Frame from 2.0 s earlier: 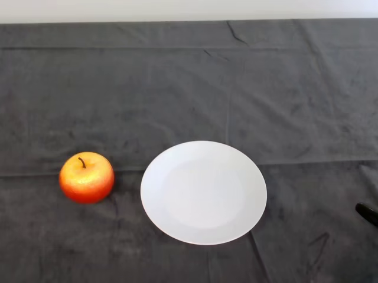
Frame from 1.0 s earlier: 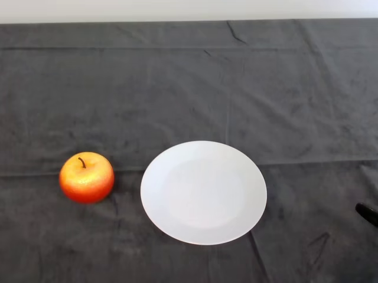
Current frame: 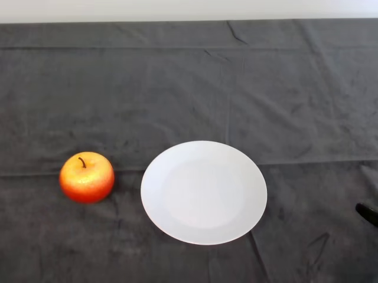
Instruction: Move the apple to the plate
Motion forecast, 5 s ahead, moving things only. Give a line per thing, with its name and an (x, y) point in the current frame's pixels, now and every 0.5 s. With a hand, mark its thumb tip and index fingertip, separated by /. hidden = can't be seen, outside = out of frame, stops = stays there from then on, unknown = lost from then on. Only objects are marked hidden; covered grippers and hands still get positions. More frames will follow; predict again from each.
red and yellow apple: (87, 177) (87, 177) (87, 177) (87, 177) (87, 177) (87, 177) (89, 179) (95, 181) (94, 182) (125, 160) (149, 181)
left robot hand: outside outside outside (24, 130)/(0, 29) (74, 191)/(8, 69) (94, 204)/(49, 84) (107, 228)/(76, 115) (112, 240)/(89, 131) (107, 206)/(105, 150) (136, 193)/(139, 127) (157, 214)/(169, 148)

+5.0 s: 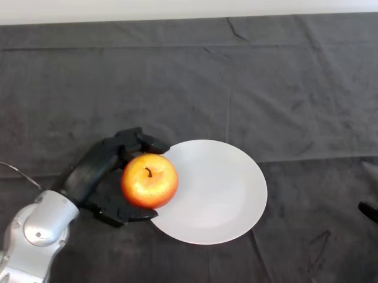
red and yellow apple: (149, 181) (167, 191) (171, 199) (182, 187) (187, 152) (177, 180) (179, 190) (175, 165) (176, 163) (167, 172) (179, 156)
left robot hand: (157, 214)/(169, 148) (171, 225)/(188, 159) (174, 232)/(195, 169) (174, 232)/(188, 141) (155, 222)/(157, 100) (113, 172)/(63, 41) (52, 119)/(0, 6) outside outside outside outside

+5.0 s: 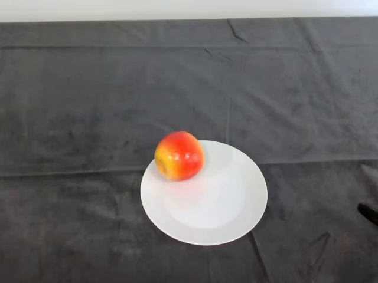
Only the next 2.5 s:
red and yellow apple: (179, 156) (175, 161) (184, 172) (179, 173) (184, 169) (181, 175)

